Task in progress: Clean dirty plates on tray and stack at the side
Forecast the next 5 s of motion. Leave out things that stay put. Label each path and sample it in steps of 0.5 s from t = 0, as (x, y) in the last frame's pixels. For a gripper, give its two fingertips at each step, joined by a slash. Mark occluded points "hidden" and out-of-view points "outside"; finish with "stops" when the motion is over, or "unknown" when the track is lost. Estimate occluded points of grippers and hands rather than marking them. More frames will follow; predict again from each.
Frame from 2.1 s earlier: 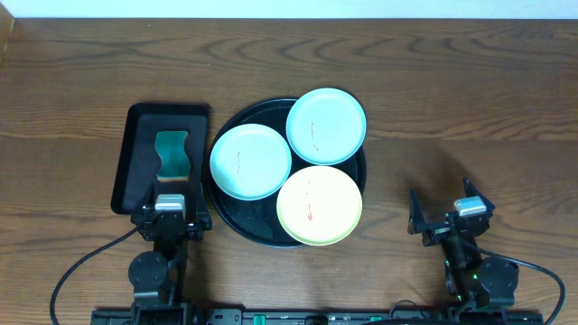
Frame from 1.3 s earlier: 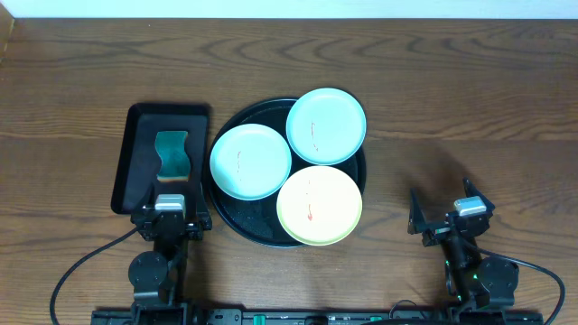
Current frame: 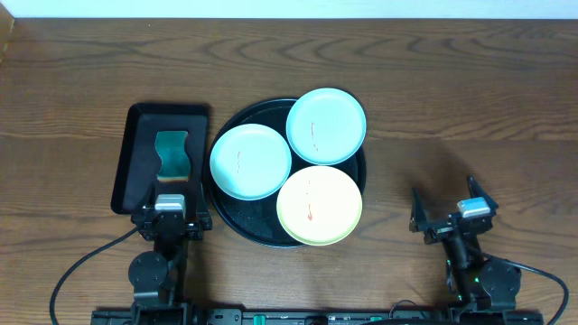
robot's left gripper: (156, 185)/(199, 185) (161, 191)/(202, 188) (156, 161)/(199, 156) (160, 136)/(202, 130) (146, 136)/(189, 127) (122, 139)/(166, 126) (119, 147)/(161, 134) (118, 147)/(160, 134) (120, 148)/(162, 135) (148, 149)/(178, 144) (164, 157)/(186, 154)
robot's right gripper: (414, 187)/(465, 177) (408, 185)/(459, 168) (404, 145)/(452, 126) (397, 108)/(440, 100) (358, 114)/(383, 117) (303, 130)/(315, 132) (283, 154)/(291, 153) (289, 160)/(295, 159) (290, 160)/(290, 160) stops

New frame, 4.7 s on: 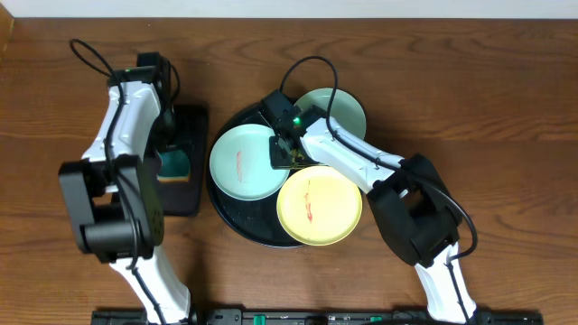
green and yellow sponge: (172, 156) (172, 157) (172, 157) (172, 157) (171, 158) (169, 155) (162, 142) (176, 137) (212, 144) (231, 159) (250, 170)
robot's left gripper: (155, 155)/(182, 150) (164, 158)/(180, 155) (161, 161)/(185, 156) (158, 153)/(182, 149) (165, 158)/(183, 155) (172, 158)/(174, 158) (153, 130)/(156, 129) (177, 128)/(180, 127) (216, 141)/(218, 141) (230, 157)/(232, 156) (249, 166)/(251, 166)

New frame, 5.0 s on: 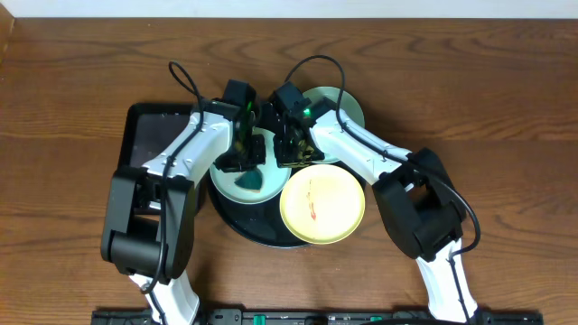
green and yellow sponge: (250, 170) (230, 163) (248, 165) (240, 171) (224, 150) (187, 140) (178, 139) stops
mint green plate: (251, 165) (251, 165) (251, 165) (251, 165) (251, 165) (251, 165) (255, 161) (257, 148) (258, 138) (263, 150) (284, 141)
robot's left gripper: (249, 166)/(251, 166) (225, 162)/(227, 161) (247, 159)/(249, 159) (240, 169)/(242, 169) (229, 154)/(231, 154) (178, 134)/(180, 133) stops
robot's right gripper: (290, 162)/(290, 162) (290, 162)/(290, 162) (290, 162)/(290, 162) (290, 162)/(290, 162) (290, 162)/(290, 162) (289, 160)/(289, 160) (287, 139)/(287, 139) (281, 133)/(281, 133) (280, 130)/(280, 130) (289, 144)/(289, 144) (320, 124)/(320, 124)

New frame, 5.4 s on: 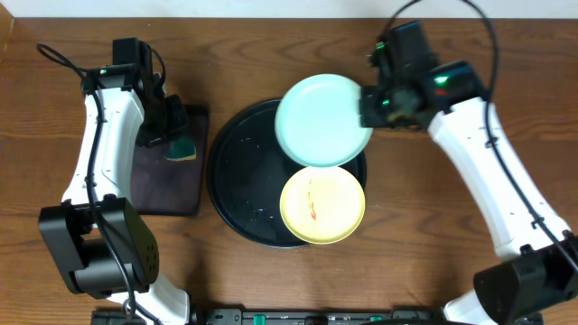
green and yellow sponge: (178, 139) (178, 139) (178, 139) (178, 139) (178, 139) (178, 139) (178, 139) (180, 139) (188, 141) (218, 154) (245, 173)
mint green plate: (323, 120) (387, 109) (404, 134) (414, 150) (415, 155) stops
yellow plate: (322, 204) (322, 204) (322, 204) (322, 204) (322, 204) (322, 204) (319, 205) (297, 199) (263, 183) stops
robot's left gripper: (175, 134)/(177, 133) (175, 134)/(177, 133) (175, 134)/(177, 133) (175, 134)/(177, 133) (175, 134)/(177, 133) (175, 134)/(177, 133) (175, 134)/(177, 133) (175, 134)/(177, 133) (185, 135)/(187, 134) (211, 144)/(214, 144) (244, 174)/(246, 174)
robot's right gripper: (369, 114)/(369, 114) (434, 111)/(434, 111) (462, 133)/(462, 133) (457, 162)/(457, 162) (445, 168)/(459, 174) (380, 162)/(399, 163) (355, 200)/(366, 200) (341, 201)/(341, 201) (303, 177)/(303, 177) stops

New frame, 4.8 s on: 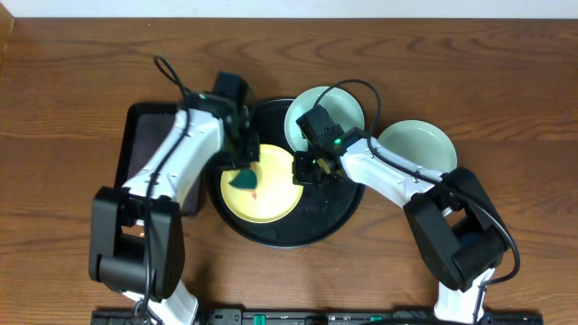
green and yellow sponge: (244, 168) (247, 180) (246, 178) (244, 179) (212, 163) (180, 146) (172, 143) stops
yellow plate: (262, 183) (262, 183) (261, 182) (260, 181) (266, 181) (271, 180) (284, 162) (306, 140) (309, 135) (285, 162) (308, 150)
robot's left gripper: (243, 165)/(246, 165) (246, 177)/(248, 176) (248, 177)/(250, 177) (247, 177)/(249, 177) (247, 161)/(249, 161) (175, 134)/(178, 133) (168, 137)/(170, 136) stops
robot's right gripper: (300, 179)/(300, 179) (300, 179)/(300, 179) (300, 179)/(300, 179) (299, 180)/(299, 180) (299, 180)/(299, 180) (306, 173)/(306, 173) (321, 152)/(321, 152) (332, 137)/(332, 137) (330, 138)/(330, 138) (313, 154)/(313, 154) (353, 139)/(353, 139)

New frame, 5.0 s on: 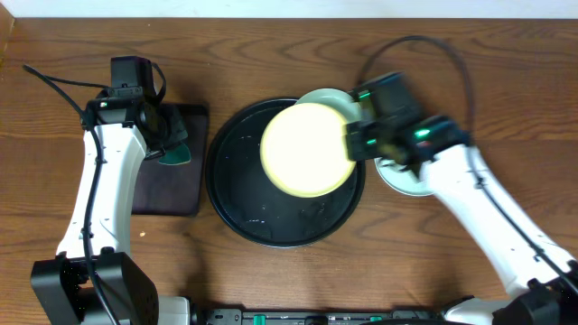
green and yellow sponge: (172, 144) (172, 144) (172, 145) (172, 146) (172, 147) (172, 147) (173, 147) (182, 148) (223, 147) (262, 162) (281, 171)
yellow plate: (308, 150) (390, 134) (408, 150) (415, 157) stops
mint green plate: (326, 126) (326, 126) (326, 126) (326, 126) (326, 126) (324, 128) (310, 139) (285, 156) (283, 163) stops
robot's left gripper: (168, 138)/(170, 137) (168, 138)/(170, 137) (168, 138)/(170, 137) (168, 141)/(170, 140) (168, 141)/(170, 140) (168, 141)/(170, 140) (168, 141)/(170, 140) (172, 142)/(174, 141) (220, 136)/(223, 136) (259, 157)/(261, 157) (284, 166)/(287, 166)
robot's right gripper: (353, 139)/(353, 139) (450, 142)/(450, 142) (457, 158)/(466, 162) (405, 123)/(430, 126) (367, 104)/(387, 104) (362, 118)/(369, 118) (343, 131)/(343, 131) (319, 149)/(319, 149) (319, 159)/(319, 159) stops

